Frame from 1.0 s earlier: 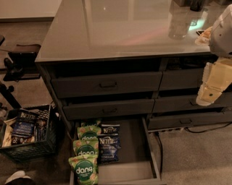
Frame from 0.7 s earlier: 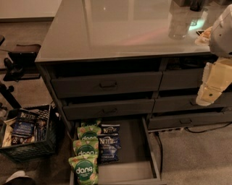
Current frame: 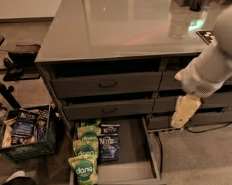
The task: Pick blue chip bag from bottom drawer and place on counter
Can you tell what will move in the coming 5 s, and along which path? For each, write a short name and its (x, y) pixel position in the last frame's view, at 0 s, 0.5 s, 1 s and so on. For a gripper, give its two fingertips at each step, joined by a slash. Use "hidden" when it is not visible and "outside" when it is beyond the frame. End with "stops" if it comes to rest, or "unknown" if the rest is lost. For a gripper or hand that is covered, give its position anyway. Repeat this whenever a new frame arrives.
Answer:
robot gripper with tan fingers: (175, 77)/(174, 126) (169, 86)/(167, 131) (163, 94)/(159, 136) (155, 103)/(150, 141) (144, 112)/(139, 147) (135, 117)/(132, 148) (130, 120)/(127, 149) (127, 121)/(123, 150) (121, 124)/(117, 151) (119, 126)/(115, 152) (116, 127)/(113, 152)

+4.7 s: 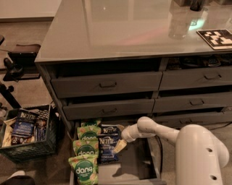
robot gripper with tan fingers: (117, 126)/(114, 152) (116, 127)/(112, 153) (115, 128)/(112, 153) (114, 128)/(111, 153) (112, 130)/(109, 154) (109, 135)/(107, 150) (108, 137)/(107, 147) (108, 139)/(107, 145) (108, 141)/(107, 145) (109, 141)/(108, 146) (110, 139)/(109, 145)

